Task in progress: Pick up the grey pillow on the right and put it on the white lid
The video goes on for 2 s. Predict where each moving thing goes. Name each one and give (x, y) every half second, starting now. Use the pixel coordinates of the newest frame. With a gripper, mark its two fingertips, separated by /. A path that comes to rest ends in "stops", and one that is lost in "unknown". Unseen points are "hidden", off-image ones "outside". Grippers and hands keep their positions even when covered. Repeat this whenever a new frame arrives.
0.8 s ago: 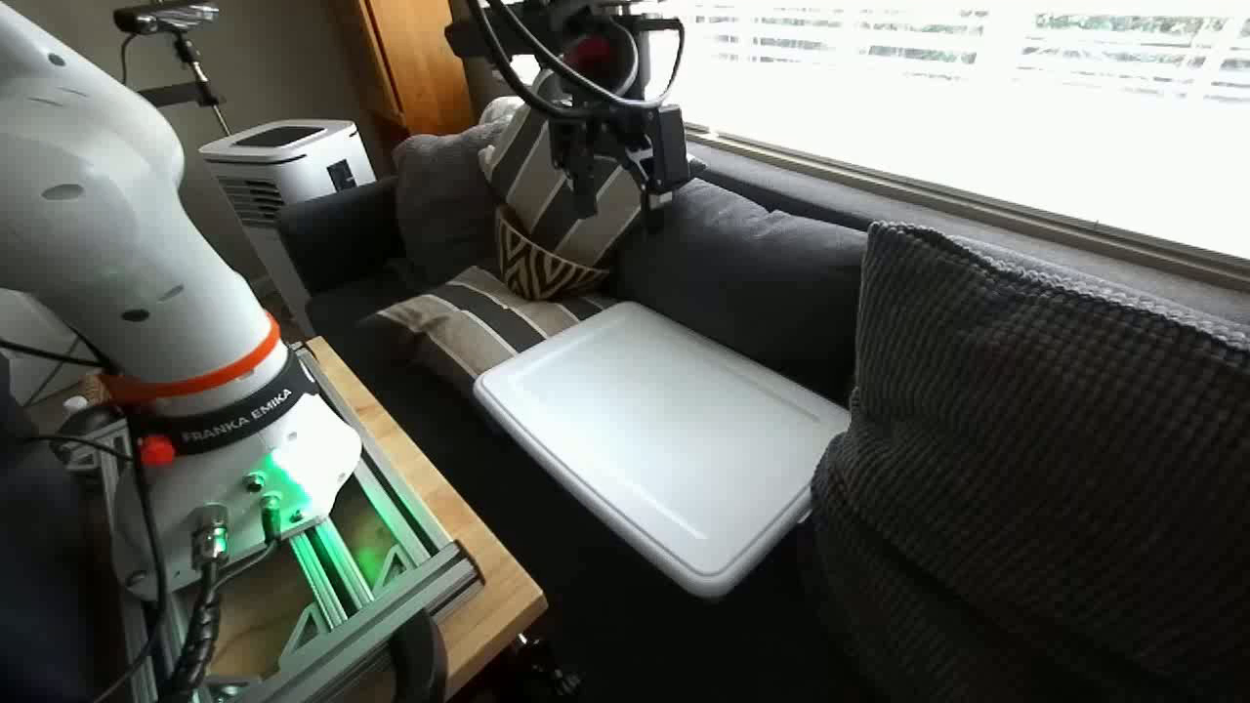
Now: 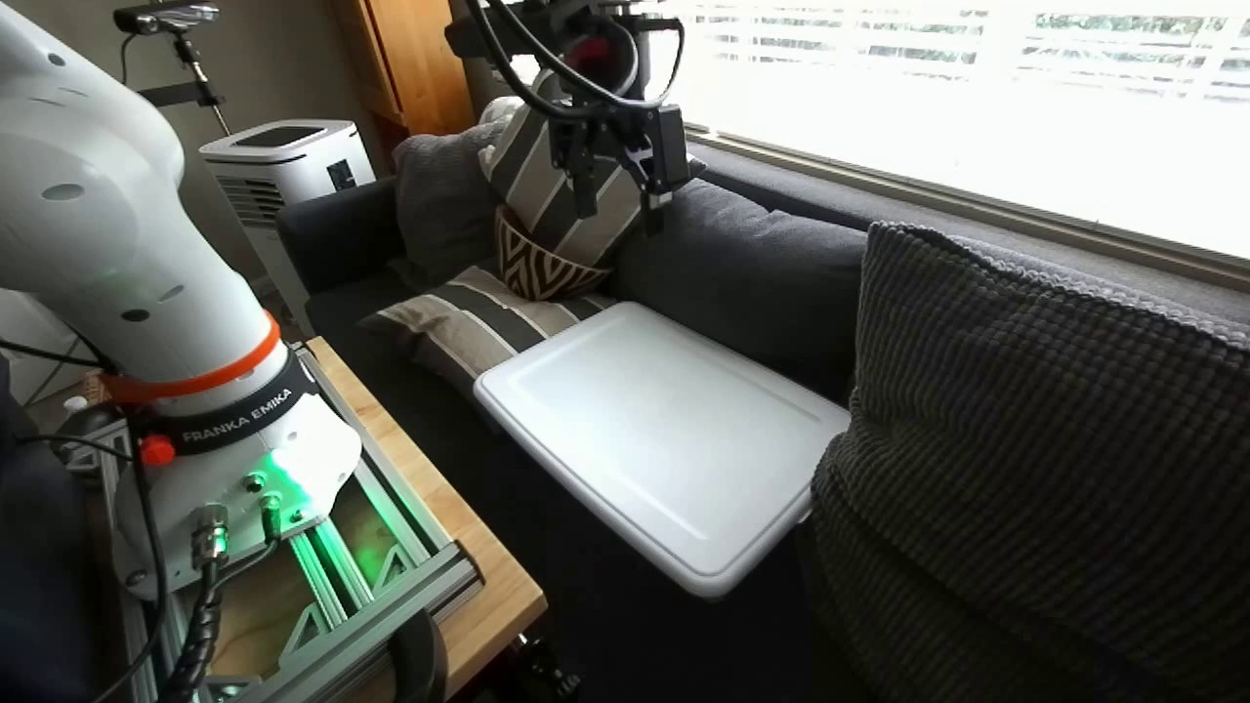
gripper: (654, 234)/(591, 219) (765, 143)/(674, 161) (882, 119)/(780, 149) (940, 198)/(855, 231) (951, 199)/(868, 232)

